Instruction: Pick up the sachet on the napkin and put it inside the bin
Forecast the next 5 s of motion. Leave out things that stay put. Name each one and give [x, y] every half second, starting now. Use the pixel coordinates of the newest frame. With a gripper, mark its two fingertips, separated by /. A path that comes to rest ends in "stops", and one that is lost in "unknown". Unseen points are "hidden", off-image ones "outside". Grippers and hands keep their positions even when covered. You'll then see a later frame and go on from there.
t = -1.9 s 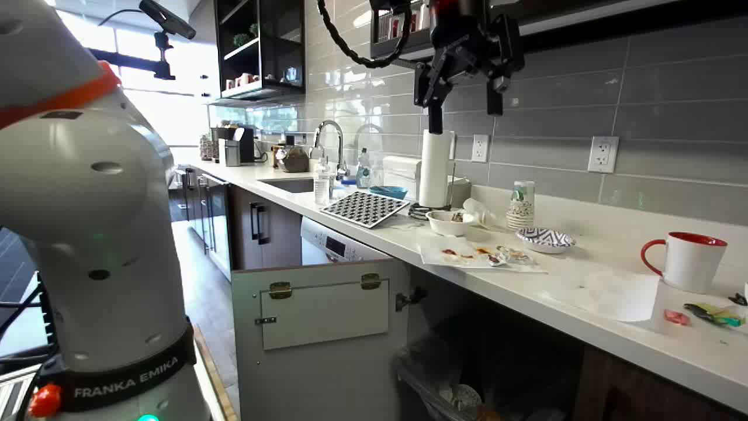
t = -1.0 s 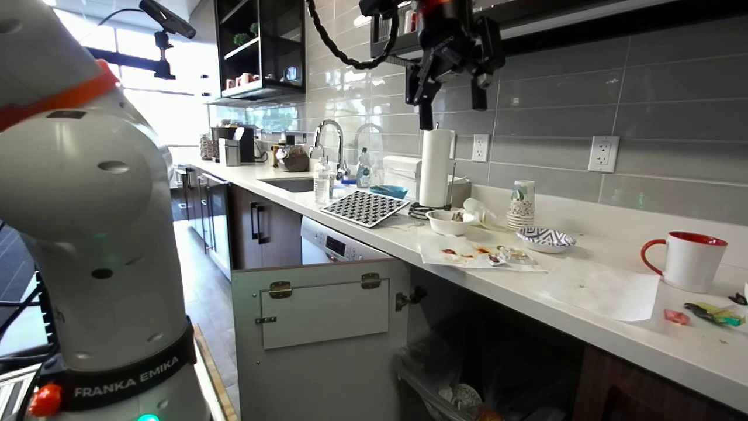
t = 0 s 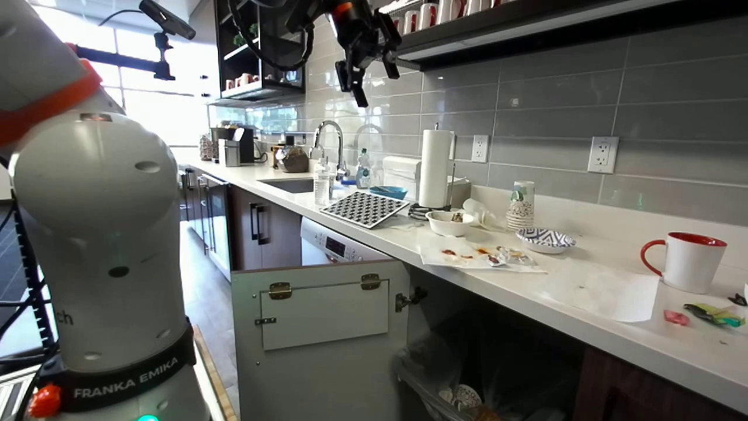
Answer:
gripper: [397, 77]/[367, 104] [407, 76]/[380, 100] [437, 123]/[412, 126] [428, 172]/[407, 165] [430, 176]/[410, 168] [456, 209]/[437, 200] [492, 236]/[471, 226] [494, 244]/[474, 233] [500, 257]/[480, 245] [499, 259]/[482, 250] [498, 260]/[486, 253]

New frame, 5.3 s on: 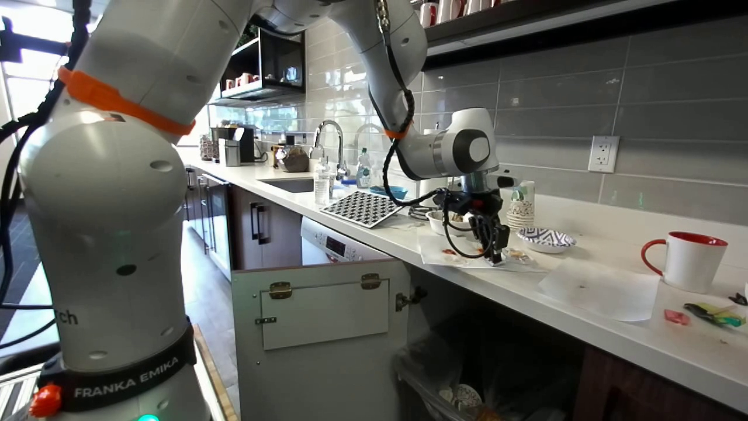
gripper: [498, 261]/[489, 256] [505, 261]/[491, 253] [501, 262]/[496, 259] [499, 261]/[499, 261] [503, 251]/[503, 251] [512, 260]/[500, 254] [516, 266]/[496, 257] [517, 267]/[501, 259] [512, 266]/[500, 260] [508, 264]/[504, 262] [506, 263]/[506, 263]

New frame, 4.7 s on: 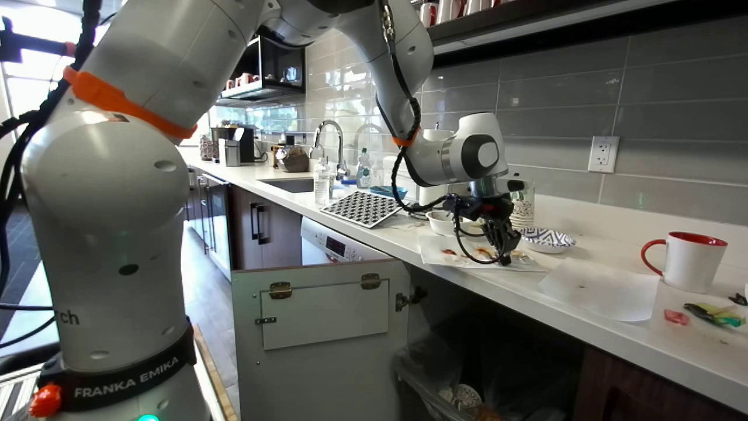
small white and red sachet: [501, 261] [501, 258] [501, 240] [487, 233] [463, 233] [449, 246] [441, 257] [430, 272] [417, 290] hidden hidden
gripper: [506, 263]/[506, 263] [506, 260]/[506, 260] [506, 239]/[506, 239] [495, 231]/[495, 230] [471, 232]/[470, 232] [456, 249]/[456, 249] [455, 252]/[454, 252] [442, 274]/[442, 274] [434, 293]/[433, 293] [421, 319]/[421, 319] [417, 342]/[417, 341]

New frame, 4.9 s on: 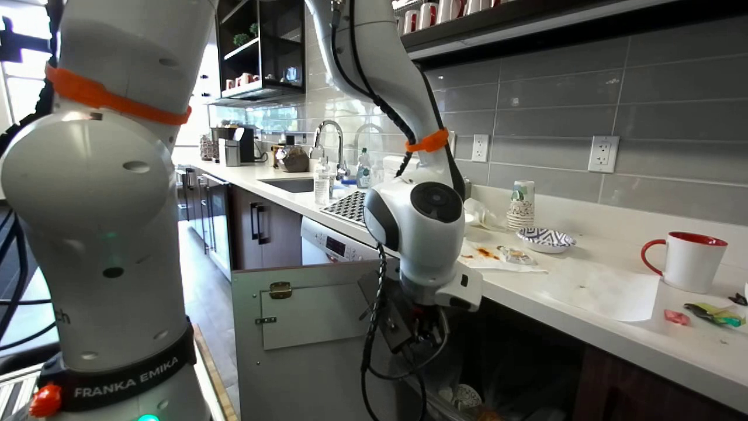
small white and red sachet: hidden hidden hidden [441, 351] [455, 359] [463, 360] [467, 366] hidden hidden hidden hidden
gripper: [417, 338]/[417, 338] [420, 344]/[420, 344] [436, 338]/[436, 337] [450, 352]/[449, 352] [462, 360]/[461, 359] [472, 355]/[472, 355] [479, 361]/[474, 350] [481, 373]/[469, 341] [459, 391]/[441, 355] [430, 399]/[408, 363] [421, 360]/[394, 331]

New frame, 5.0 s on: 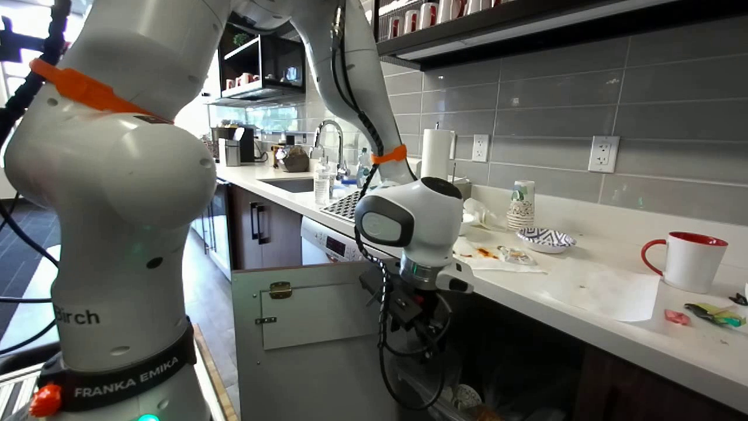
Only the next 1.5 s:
gripper: [421, 360]/[394, 331] [416, 334]/[384, 312] [430, 302]/[397, 284] [437, 274]/[405, 257]

